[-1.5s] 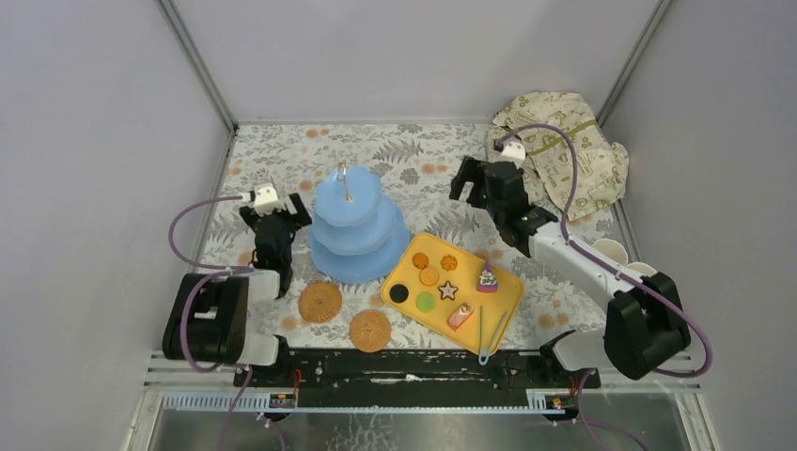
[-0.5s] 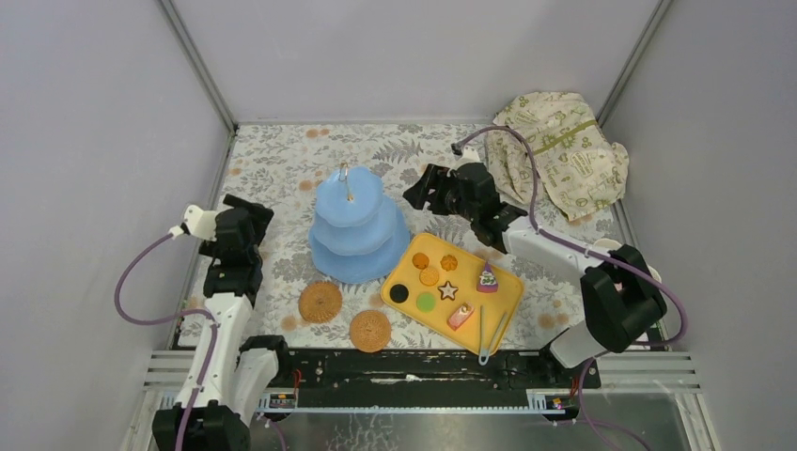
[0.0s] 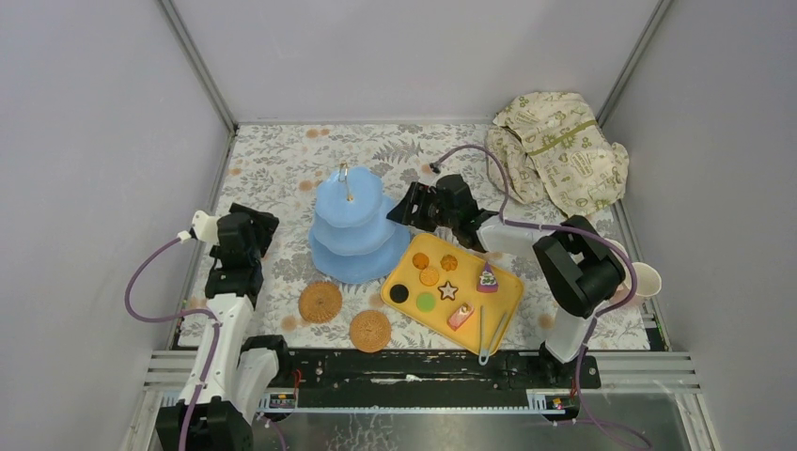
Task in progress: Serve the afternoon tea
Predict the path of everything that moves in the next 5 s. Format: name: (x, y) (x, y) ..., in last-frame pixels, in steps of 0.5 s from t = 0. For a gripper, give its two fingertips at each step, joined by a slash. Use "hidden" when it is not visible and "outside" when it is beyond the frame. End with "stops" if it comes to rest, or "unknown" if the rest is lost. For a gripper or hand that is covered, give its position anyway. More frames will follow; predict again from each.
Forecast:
blue tiered cake stand: (357, 227) (342, 224) (326, 222) (316, 214) stops
round woven coaster: (370, 330) (370, 330) (370, 330) (370, 330) (370, 330) (370, 330) (370, 330) (370, 330) (369, 330) (364, 329) (353, 331)
left gripper: (233, 204)/(278, 221) (231, 207)/(276, 220) (229, 209)/(275, 219) (230, 208)/(276, 218) (230, 205)/(277, 217) (231, 203)/(278, 217) (242, 200)/(286, 220) (265, 198)/(305, 224) (279, 202)/(315, 232) (276, 203)/(313, 233) (272, 204)/(311, 232)
right gripper: (389, 216)/(412, 227) (370, 209)/(394, 220) (351, 203)/(376, 213) (335, 192)/(361, 205) (333, 188)/(360, 201) (353, 197)/(378, 207) (372, 234)/(392, 250) (365, 288)/(386, 321) (364, 310)/(385, 340) (358, 307)/(377, 339) (356, 304)/(370, 325)

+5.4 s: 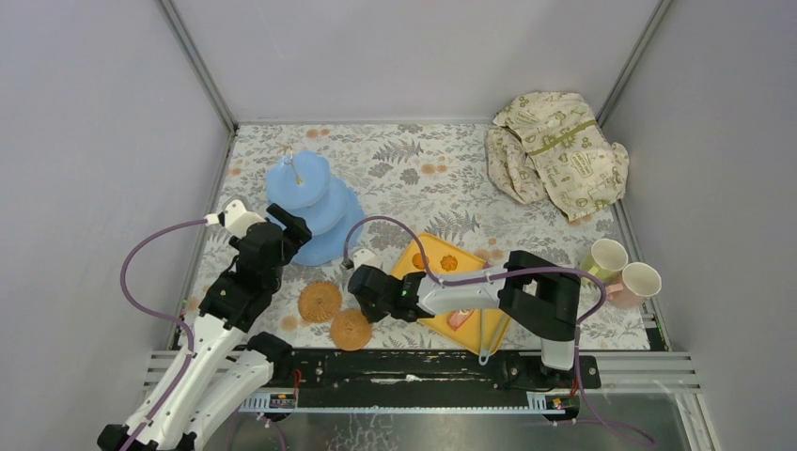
round woven coaster: (351, 329) (356, 327) (354, 326) (351, 325) (358, 297) (369, 265) (390, 234) (420, 206) (425, 204) stops
left gripper: (270, 204)/(310, 232) (269, 203)/(309, 231) (254, 207)/(298, 229) (237, 212)/(285, 228) (235, 213)/(284, 229) (235, 213)/(284, 229) (235, 213)/(284, 229) (236, 213)/(284, 229) (238, 210)/(286, 228) (235, 208)/(284, 224) (214, 197)/(265, 202)
right gripper: (354, 299)/(371, 321) (353, 295)/(374, 321) (347, 305)/(370, 332) (341, 319)/(364, 344) (350, 293)/(367, 315) (362, 261)/(374, 282) (383, 227)/(390, 248) (414, 194)/(419, 215) (418, 192)/(424, 210) (401, 202)/(421, 208) (344, 248)/(360, 262)

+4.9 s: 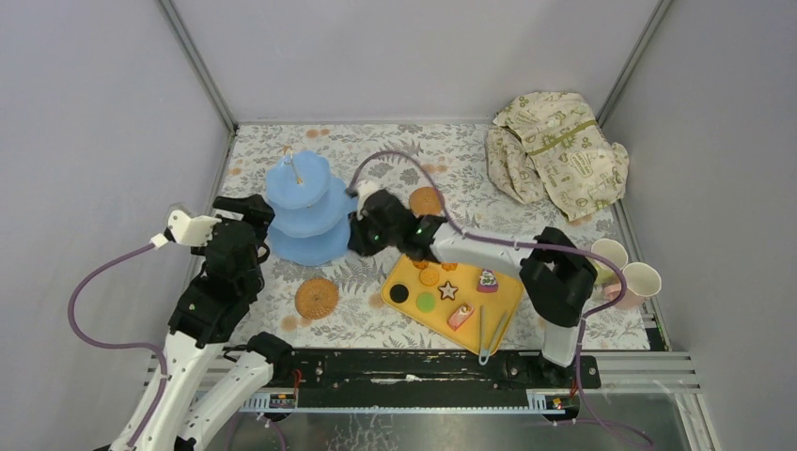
round woven coaster: (316, 298) (316, 298) (318, 296) (319, 294) (320, 293) (350, 270) (380, 245) (394, 228) stops
left gripper: (215, 198)/(267, 203) (202, 193)/(255, 193) (198, 194)/(253, 193) (195, 196)/(250, 192) (192, 197)/(248, 192) (192, 197)/(248, 192) (192, 196)/(248, 191) (202, 189)/(255, 187) (209, 184)/(261, 184) (211, 184)/(264, 185) (220, 183)/(271, 187)
right gripper: (350, 242)/(366, 255) (308, 289)/(322, 307) (306, 289)/(320, 309) (304, 290)/(320, 311) (303, 290)/(319, 313) (334, 266)/(346, 287) (365, 239)/(373, 259) (376, 216)/(392, 223) (383, 203)/(400, 209) (388, 210)/(405, 218) (386, 220)/(395, 236)

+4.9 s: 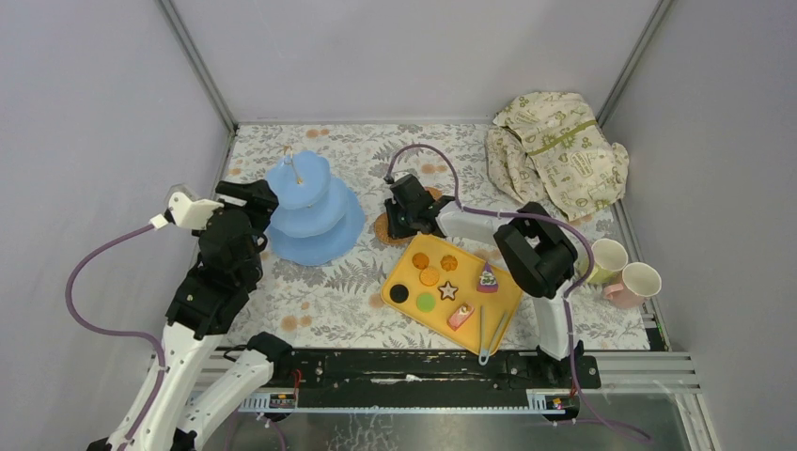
round woven coaster: (426, 202) (426, 202) (432, 202) (446, 202) (459, 202) stops
round woven coaster: (394, 228) (385, 217) (396, 198) (410, 199) (422, 199) stops
left gripper: (219, 183)/(270, 187) (225, 181)/(275, 187) (232, 178)/(280, 187) (232, 178)/(280, 187) (232, 178)/(280, 187) (233, 178)/(281, 187) (239, 174)/(286, 187) (248, 170)/(293, 187) (283, 171)/(320, 196) (345, 203)/(378, 223) (358, 218)/(403, 228)
right gripper: (387, 222)/(396, 238) (379, 208)/(385, 226) (393, 190)/(396, 207) (409, 189)/(410, 207) (423, 189)/(423, 208) (427, 189)/(427, 206) (417, 192)/(426, 203) (409, 193)/(427, 199) (418, 192)/(440, 195) (457, 223)/(479, 228) (471, 226)/(493, 234)

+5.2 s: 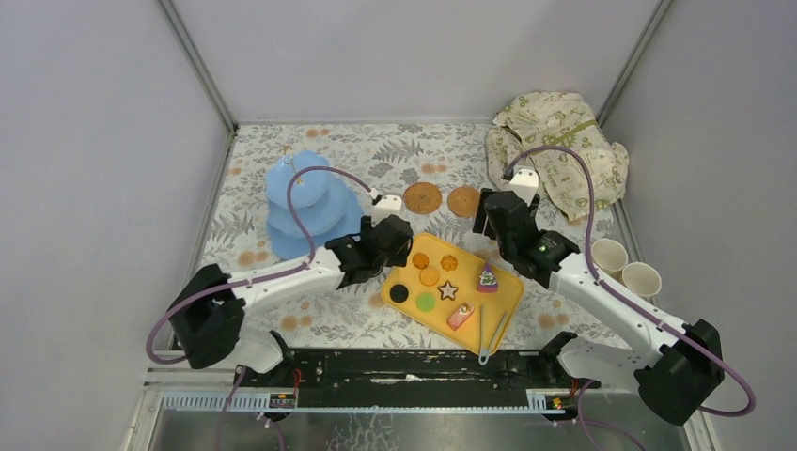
yellow tray of pastries: (452, 293) (452, 293) (456, 290) (462, 285) (467, 278) (471, 270) (469, 264) (461, 259) stops
pale blue tongs: (489, 335) (489, 335) (495, 329) (503, 320) (514, 306) (521, 290) (521, 275) (515, 267) stops
left gripper: (367, 219)/(408, 233) (388, 230)/(415, 239) (400, 231)/(420, 238) (414, 233)/(426, 238) (418, 233)/(429, 238) (419, 232)/(429, 237) (413, 229)/(422, 234) (406, 228)/(415, 232) (399, 208)/(414, 238) (397, 195)/(416, 232) (395, 191)/(416, 229)
right gripper: (474, 229)/(497, 238) (484, 243)/(507, 252) (485, 247)/(508, 256) (487, 250)/(509, 259) (490, 257)/(512, 266) (492, 265)/(515, 274) (493, 271)/(515, 280) (492, 273)/(513, 283) (492, 272)/(514, 283) (495, 268)/(517, 280) (498, 264)/(520, 278)

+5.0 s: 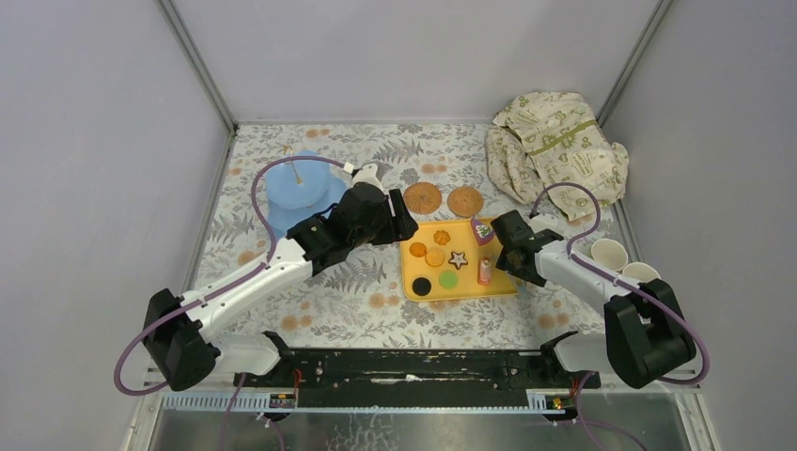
pale blue tongs: (514, 267) (514, 267) (514, 265) (514, 265) (514, 266) (510, 267) (500, 273) (486, 278) (482, 284) (479, 287) (476, 289)
right gripper: (498, 264)/(521, 278) (502, 264)/(523, 278) (507, 267)/(521, 277) (507, 268)/(521, 278) (507, 266)/(520, 276) (505, 266)/(516, 274) (494, 269)/(506, 277) (479, 281)/(491, 287) (475, 287)/(487, 294) (471, 288)/(486, 296) (466, 285)/(487, 298)

